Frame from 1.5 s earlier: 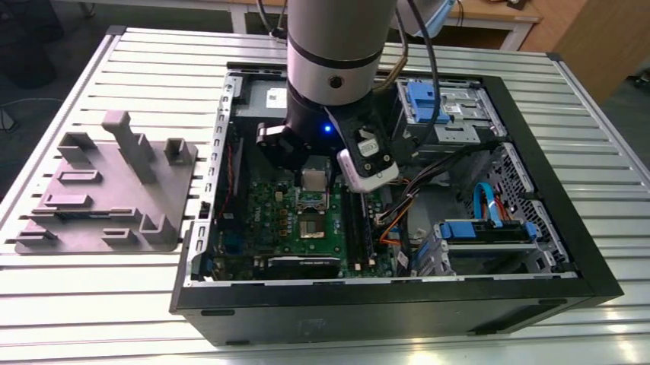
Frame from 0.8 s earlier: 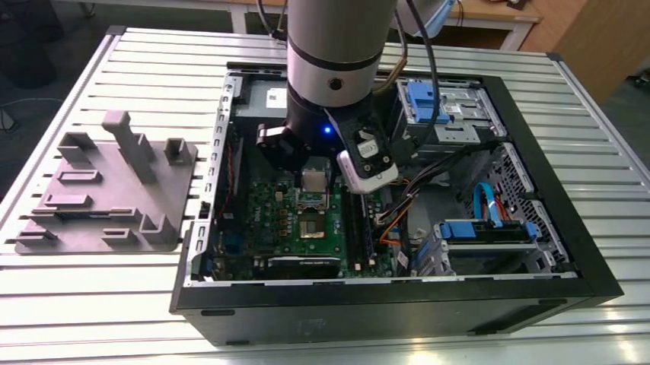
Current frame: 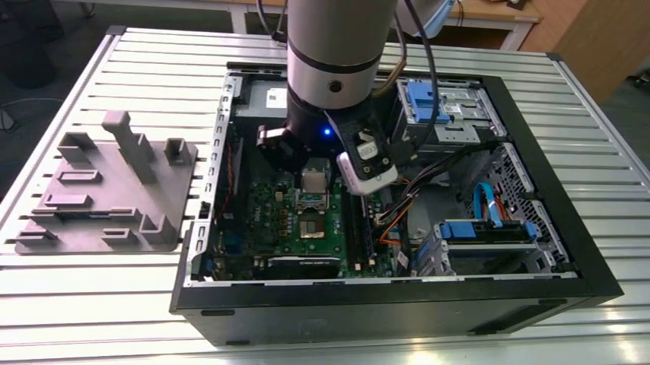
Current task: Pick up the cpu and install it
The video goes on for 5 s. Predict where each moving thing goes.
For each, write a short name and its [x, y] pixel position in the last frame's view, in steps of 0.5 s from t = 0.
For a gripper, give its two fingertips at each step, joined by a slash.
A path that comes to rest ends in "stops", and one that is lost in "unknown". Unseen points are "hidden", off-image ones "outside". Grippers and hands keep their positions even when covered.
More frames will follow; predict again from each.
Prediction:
square silver CPU: [314, 182] [314, 183] [314, 184] [314, 185] [314, 186] [314, 186] [314, 186] [314, 188] [314, 194] [314, 199] [314, 203]
gripper: [333, 189]/[304, 188] [332, 190]/[304, 190] [332, 191]/[304, 190] [332, 191]/[304, 190] [332, 191]/[304, 191] [332, 192]/[304, 191] [332, 192]/[304, 192] [333, 194]/[304, 194] [333, 201]/[304, 200] [332, 206]/[304, 206] [332, 209]/[304, 209]

